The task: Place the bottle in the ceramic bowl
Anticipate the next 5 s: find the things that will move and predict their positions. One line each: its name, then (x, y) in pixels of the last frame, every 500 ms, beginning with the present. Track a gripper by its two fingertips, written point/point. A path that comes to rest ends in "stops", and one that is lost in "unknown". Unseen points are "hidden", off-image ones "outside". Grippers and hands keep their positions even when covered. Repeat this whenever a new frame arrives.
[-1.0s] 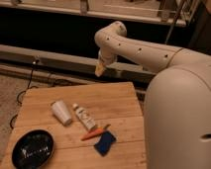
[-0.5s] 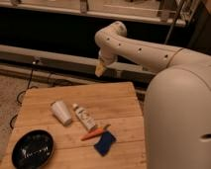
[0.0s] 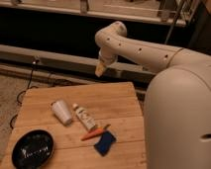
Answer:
clear plastic bottle with white cap: (85, 118) (85, 118) (85, 118) (85, 118) (85, 118) (85, 118) (85, 118) (85, 118) (84, 119) (83, 114) (62, 107)
robot's right gripper: (97, 75)/(112, 61) (97, 75)/(112, 61) (98, 75)/(112, 61) (91, 88)/(104, 71) (77, 122)/(90, 101) (75, 116)/(88, 97) (77, 118)/(91, 101) (75, 121)/(88, 108) (78, 118)/(81, 114) (84, 107)/(84, 106) (68, 87)/(69, 86)

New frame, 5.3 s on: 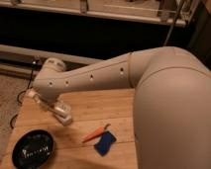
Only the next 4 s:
clear plastic bottle with white cap: (50, 102) (33, 125) (26, 137) (33, 138) (31, 141) (28, 144) (28, 146) (27, 148) (26, 148)
robot's right gripper: (47, 102)/(48, 100) (22, 124)/(23, 122) (10, 139)/(10, 137) (18, 142)/(18, 141) (17, 145)/(16, 143) (14, 150)/(14, 149) (13, 155)/(12, 154) (16, 160)/(10, 153) (19, 163)/(6, 147)

